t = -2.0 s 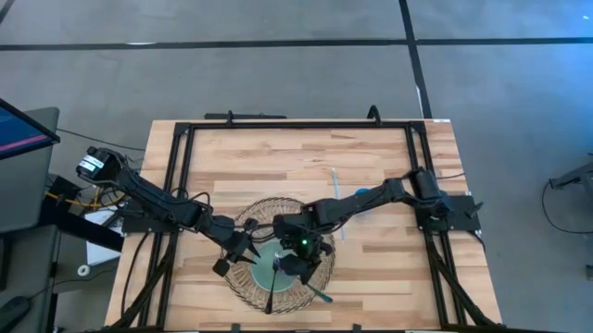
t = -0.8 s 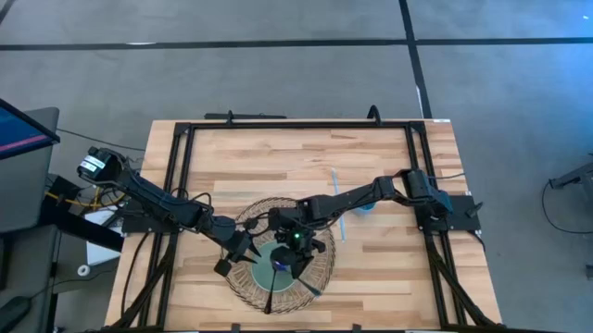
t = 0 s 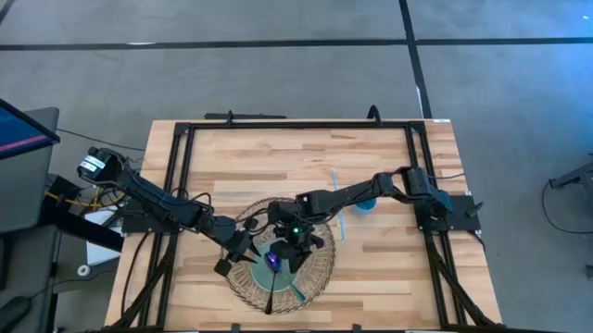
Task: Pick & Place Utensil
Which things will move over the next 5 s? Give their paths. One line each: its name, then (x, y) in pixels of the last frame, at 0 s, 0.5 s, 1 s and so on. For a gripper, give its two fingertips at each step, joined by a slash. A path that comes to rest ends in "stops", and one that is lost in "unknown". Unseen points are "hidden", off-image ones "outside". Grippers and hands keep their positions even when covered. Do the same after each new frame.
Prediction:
robot's left gripper: (260, 258)/(257, 263) (260, 258)/(257, 263) (260, 258)/(257, 263) (260, 258)/(257, 263) (263, 259)/(260, 264) (267, 256)/(264, 262) (272, 223)/(270, 230) (282, 185)/(282, 192) (287, 179)/(288, 186) (286, 175)/(288, 189) (285, 172)/(287, 187)
robot's right gripper: (292, 272)/(293, 271) (292, 271)/(293, 270) (287, 277)/(288, 276) (306, 237)/(307, 235) (341, 194)/(342, 192) (360, 202)/(360, 201) (364, 197)/(364, 197) (366, 204)/(366, 204) (361, 210)/(361, 209) (357, 208)/(360, 205) (355, 206)/(357, 204)

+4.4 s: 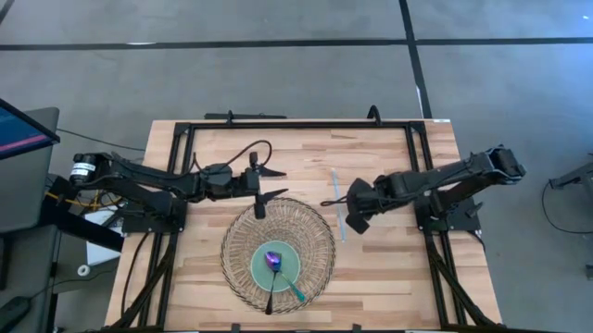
blue cup: hidden hidden hidden (328, 210) (322, 212) hidden hidden hidden hidden hidden (312, 227)
robot's right gripper: (357, 209)/(360, 206) (355, 206)/(358, 203) (354, 206)/(354, 206) (324, 218)/(324, 218) (317, 217)/(317, 217) (311, 233)/(311, 233) (307, 234)/(307, 233) (305, 234)/(306, 231) (306, 237)/(307, 234) (303, 238)/(305, 235) (316, 226)/(317, 222)

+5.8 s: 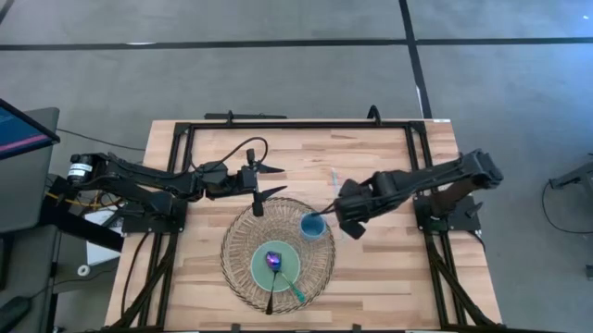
light blue straw: (338, 204) (338, 204) (338, 204) (338, 204) (338, 204) (338, 203) (337, 202) (344, 193) (338, 182) (329, 187) (316, 208)
robot's right gripper: (357, 210)/(359, 207) (345, 228)/(347, 226) (348, 228)/(350, 226) (356, 186)/(359, 184) (340, 182)/(343, 180) (331, 180)/(333, 179) (327, 180)/(330, 178) (330, 177)/(330, 177) (327, 165)/(327, 165) (321, 182)/(321, 182) (306, 201)/(306, 201)

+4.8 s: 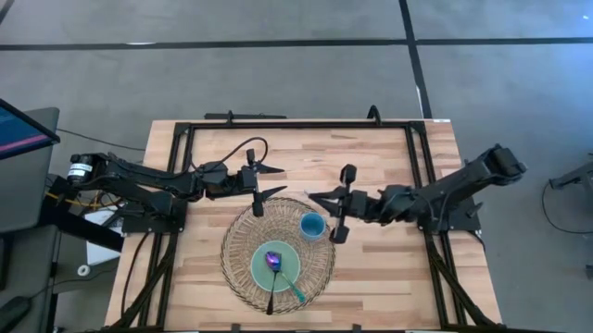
light blue straw: (320, 204) (310, 214) (303, 216) (301, 216) (299, 215) stops
robot's left gripper: (285, 172)/(287, 186) (285, 172)/(287, 186) (285, 172)/(287, 186) (285, 172)/(287, 186) (285, 172)/(287, 186) (285, 172)/(287, 186) (285, 172)/(287, 186) (285, 172)/(287, 186) (271, 170)/(273, 185) (260, 167)/(262, 182) (242, 176)/(241, 191)
robot's right gripper: (310, 196)/(310, 195) (301, 205)/(301, 205) (292, 206)/(292, 206) (290, 206)/(290, 206) (289, 204)/(290, 201) (288, 208)/(290, 197) (289, 207)/(291, 196) (289, 208)/(290, 197) (312, 198)/(313, 187) (323, 193)/(325, 182) (335, 190)/(336, 180)

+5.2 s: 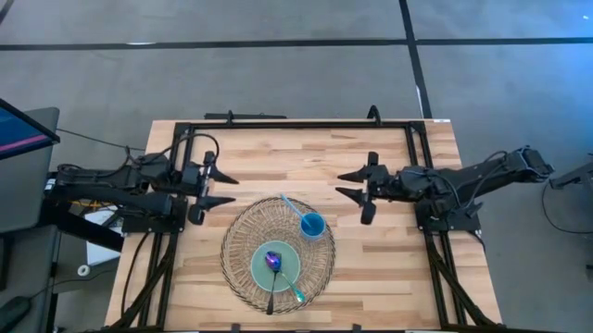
robot's left gripper: (239, 182)/(236, 197) (231, 187)/(227, 201) (225, 191)/(220, 205) (230, 196)/(226, 209) (231, 197)/(227, 210) (234, 199)/(230, 212) (240, 203)/(236, 215) (243, 207)/(241, 219) stops
robot's right gripper: (336, 189)/(337, 179) (352, 187)/(353, 176) (361, 190)/(362, 180) (370, 190)/(370, 181) (376, 190)/(376, 181) (374, 191)/(375, 182) (373, 205)/(371, 195) (375, 216)/(372, 206) stops

